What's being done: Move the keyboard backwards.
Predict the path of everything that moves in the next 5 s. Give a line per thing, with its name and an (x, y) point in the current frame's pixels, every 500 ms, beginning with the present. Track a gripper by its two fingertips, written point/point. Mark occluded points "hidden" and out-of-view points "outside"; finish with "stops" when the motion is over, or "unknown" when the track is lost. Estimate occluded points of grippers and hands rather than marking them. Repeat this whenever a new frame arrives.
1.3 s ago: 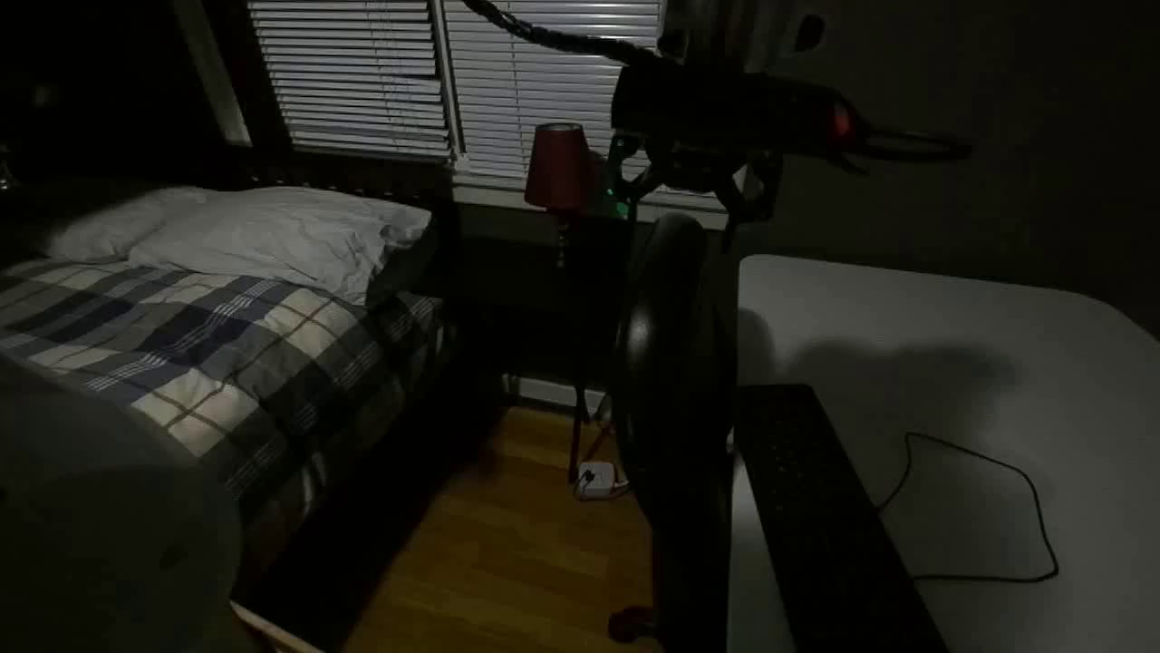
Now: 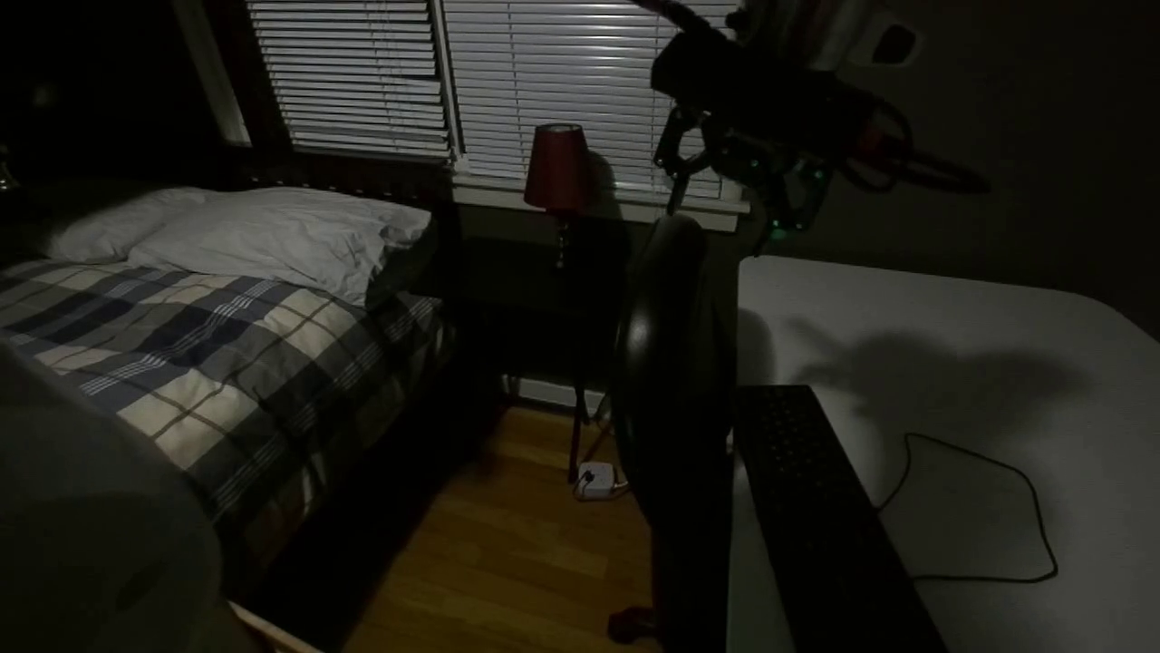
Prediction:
gripper: (756, 252)/(678, 215) (824, 309)/(759, 261) (809, 373)/(770, 328) (817, 393)/(786, 349) (810, 405)/(779, 360) (800, 449)/(767, 406) (794, 469)/(759, 428) (776, 474)/(734, 430) (776, 490)/(737, 440) (776, 491)/(740, 440) (774, 471)/(757, 425)

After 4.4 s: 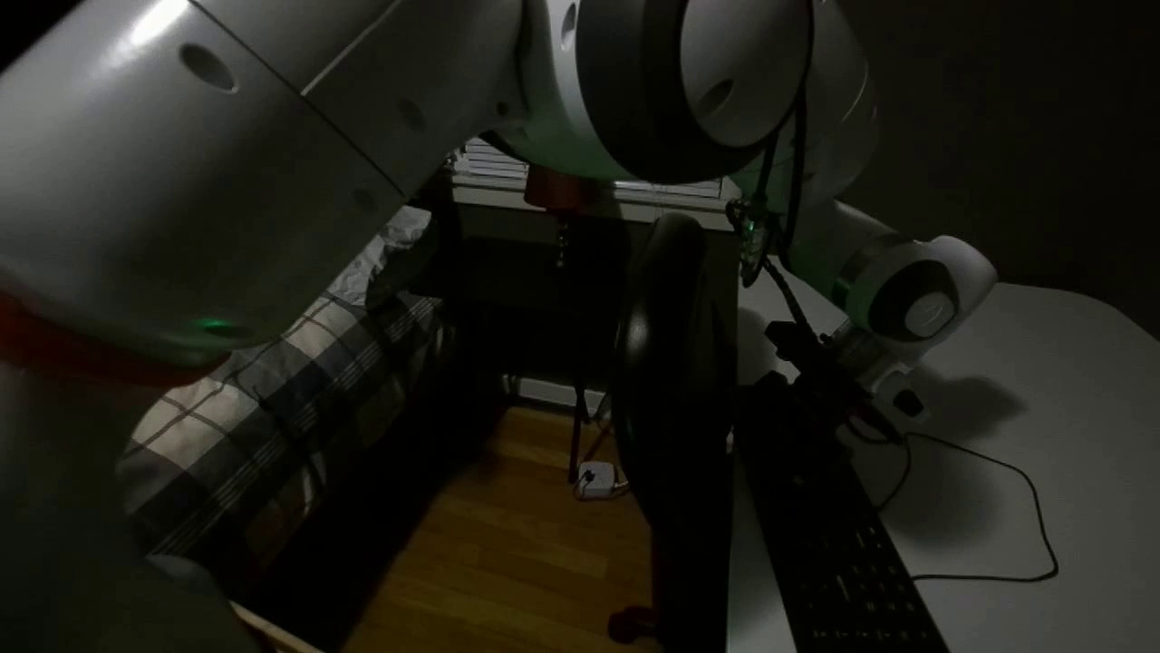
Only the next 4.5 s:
black keyboard: (825, 521) (832, 517) (840, 514) (860, 511) (898, 510) (932, 511) (959, 511) stops
gripper: (776, 491)/(739, 440) (774, 478)/(753, 430) (780, 455)/(777, 412) (801, 444)/(812, 406) (824, 443)/(841, 407) (866, 449)/(885, 414) (935, 463)/(955, 424) (978, 460)/(986, 418) (1026, 458)/(1009, 411) (1029, 453)/(986, 406)

